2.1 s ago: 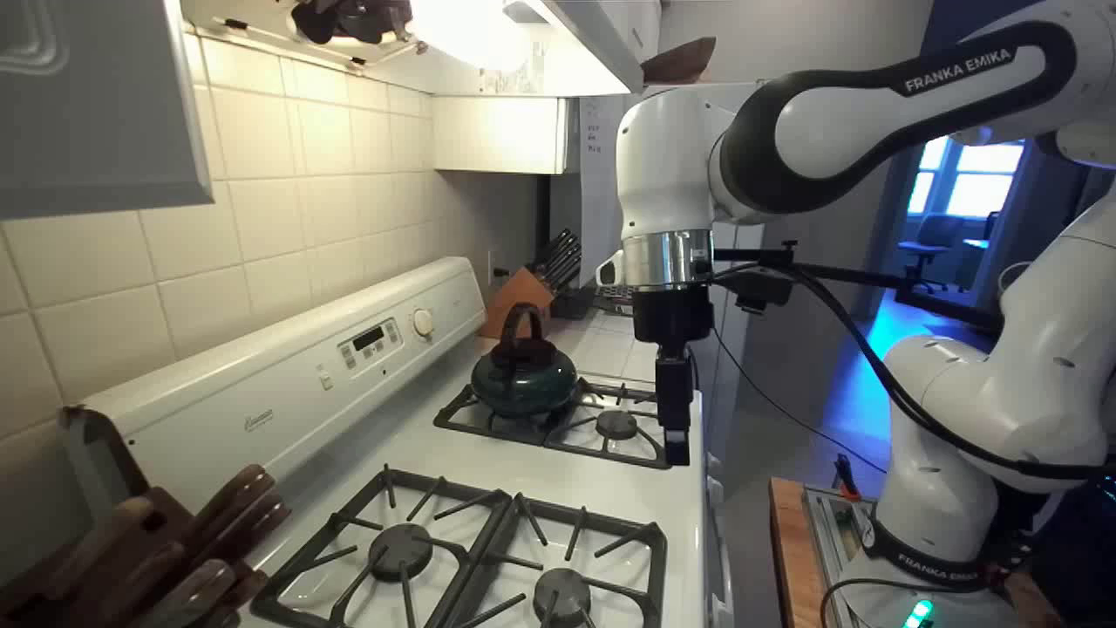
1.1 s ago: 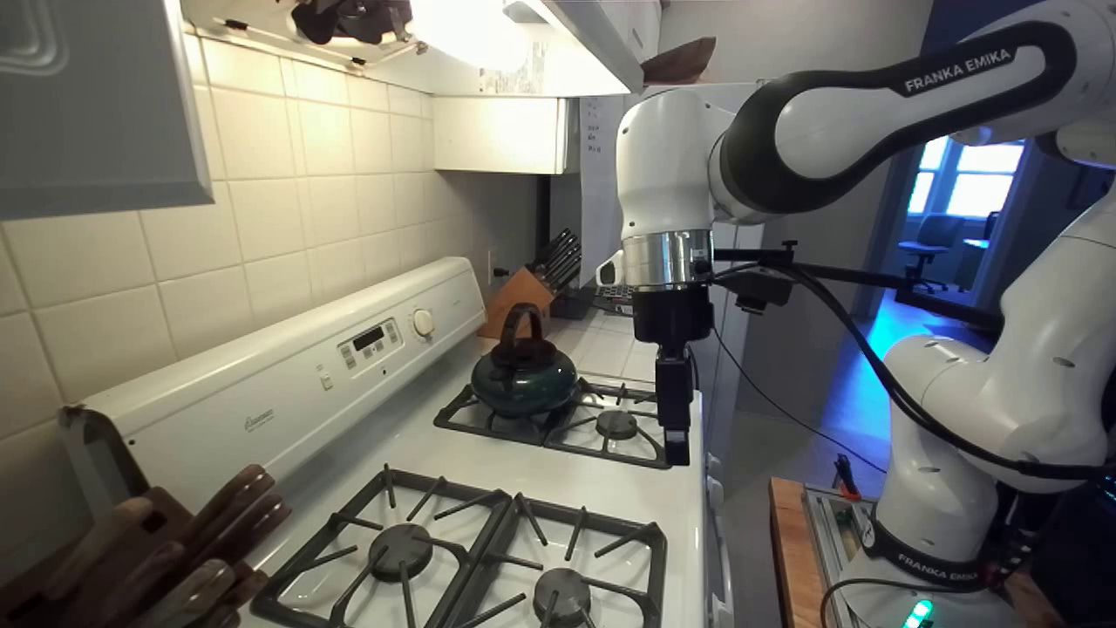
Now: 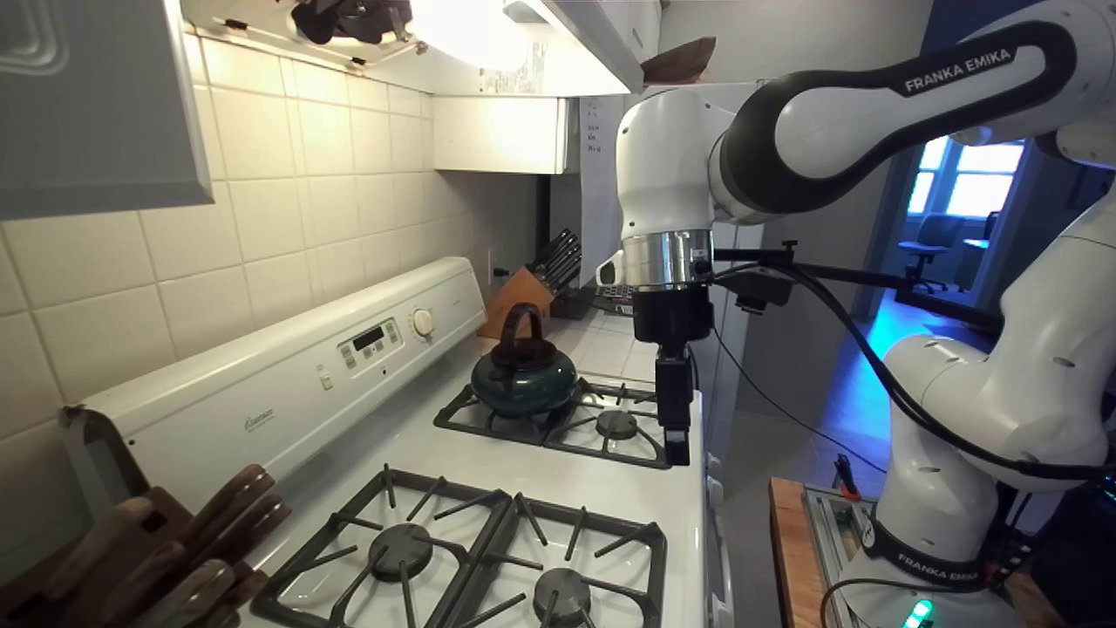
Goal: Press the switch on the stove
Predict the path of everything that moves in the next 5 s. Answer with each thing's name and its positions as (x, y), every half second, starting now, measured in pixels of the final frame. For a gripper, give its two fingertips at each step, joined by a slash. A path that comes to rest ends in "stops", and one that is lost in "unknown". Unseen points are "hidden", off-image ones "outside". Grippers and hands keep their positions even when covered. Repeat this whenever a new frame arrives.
gripper: (678, 430)/(675, 461) (678, 430)/(675, 461) (678, 430)/(675, 461) (678, 430)/(675, 461) (678, 430)/(675, 461) (668, 422)/(664, 453) (614, 418)/(615, 451) (587, 424)/(589, 459) (577, 416)/(583, 452) (542, 405)/(549, 441) (511, 415)/(517, 446)

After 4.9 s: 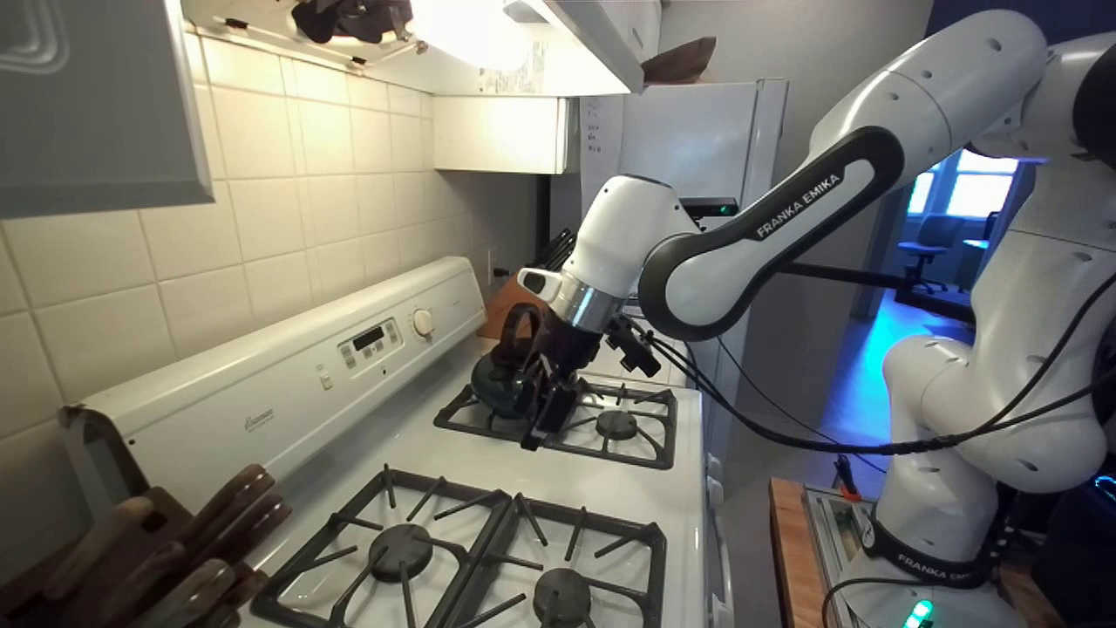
gripper: (519, 410)/(527, 446) (483, 422)/(485, 438) (445, 419)/(446, 419) (437, 404)/(437, 405) (433, 372)/(433, 372) (427, 339)/(427, 340) (423, 343)/(423, 343) (423, 337)/(421, 348) (425, 333)/(421, 351) (427, 328)/(421, 355) (434, 324)/(419, 361)

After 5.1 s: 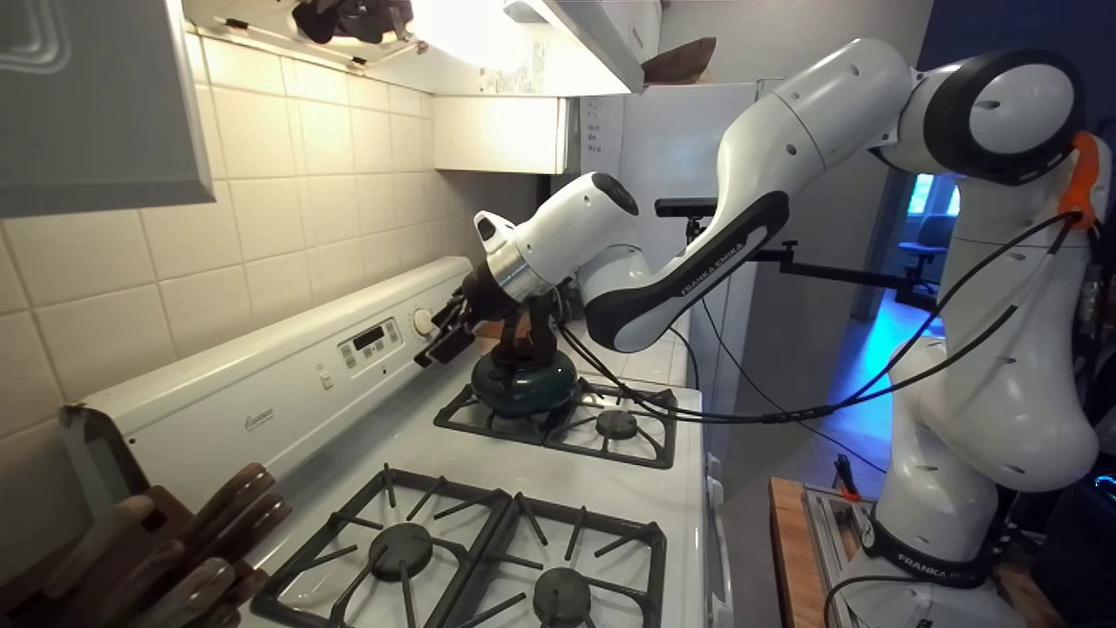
gripper: (434, 326)/(419, 363) (416, 352)/(401, 382) (387, 362)/(381, 374) (375, 362)/(374, 363) (378, 358)/(368, 377) (396, 334)/(379, 370) (427, 363)/(423, 404) (408, 361)/(412, 403) (411, 339)/(415, 379) stops

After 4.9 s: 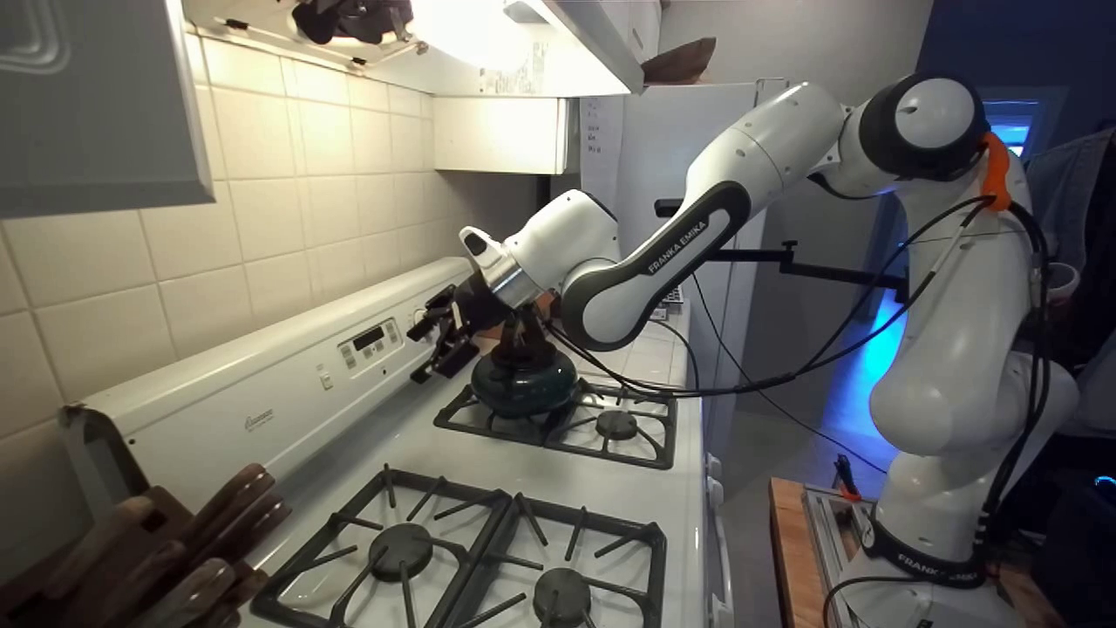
gripper: (410, 339)/(414, 379) (410, 339)/(414, 379) (410, 339)/(414, 379) (401, 338)/(403, 377) (399, 350)/(400, 387) (388, 343)/(387, 379) (371, 358)/(369, 380) (365, 373)/(364, 387) (366, 373)/(364, 402) (368, 353)/(365, 390) (372, 347)/(370, 383)

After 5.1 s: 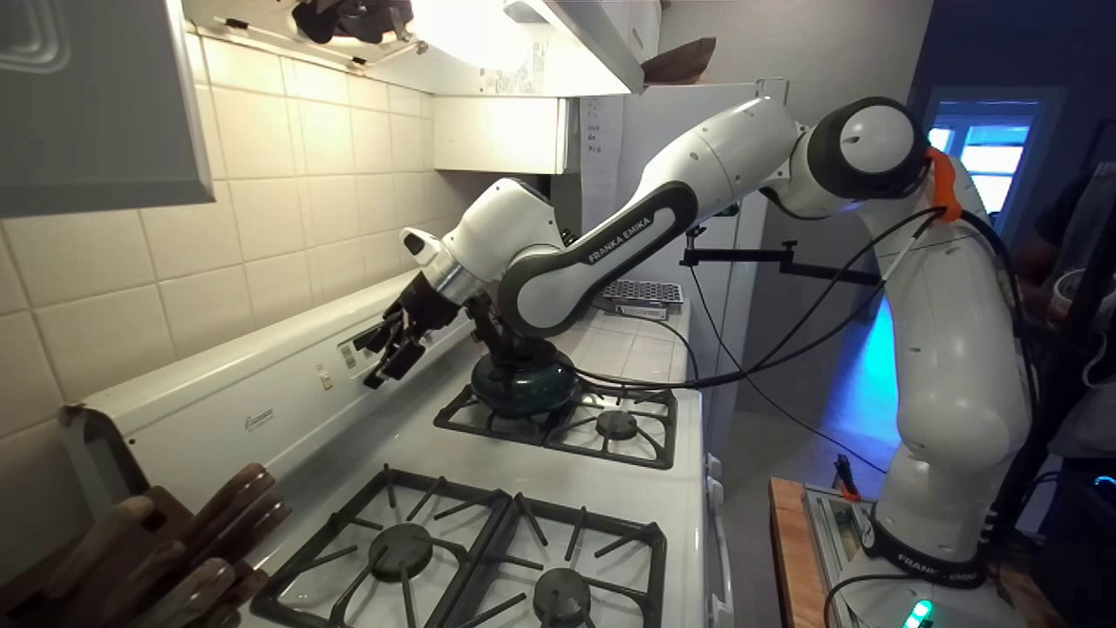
gripper: (371, 351)/(369, 385) (355, 375)/(355, 391) (334, 383)/(334, 384) (327, 373)/(327, 373) (327, 373)/(327, 374) (322, 377)/(322, 377) (327, 376)/(327, 376) (333, 376)/(333, 376) stops

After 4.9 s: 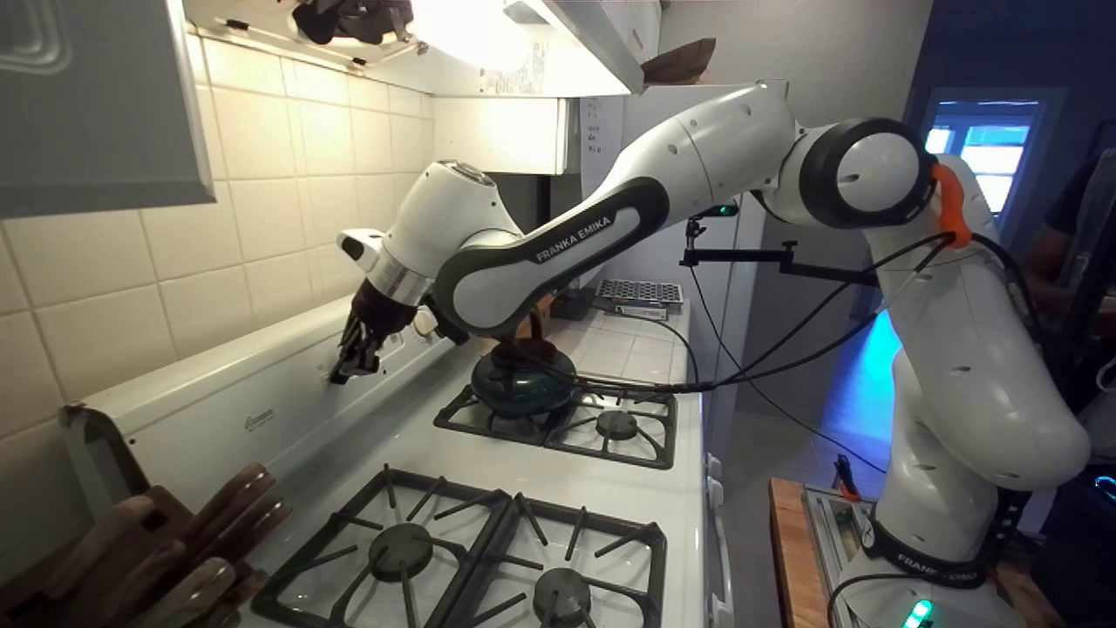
gripper: (337, 380)/(337, 380) (336, 382)/(336, 382) (335, 383)/(335, 383) (332, 380)/(332, 380) (331, 378)/(331, 379) (330, 378)/(330, 378) (314, 363)/(314, 363) (306, 356)/(306, 357) (307, 356)/(307, 356) (312, 343)/(312, 344) (343, 357)/(343, 357)

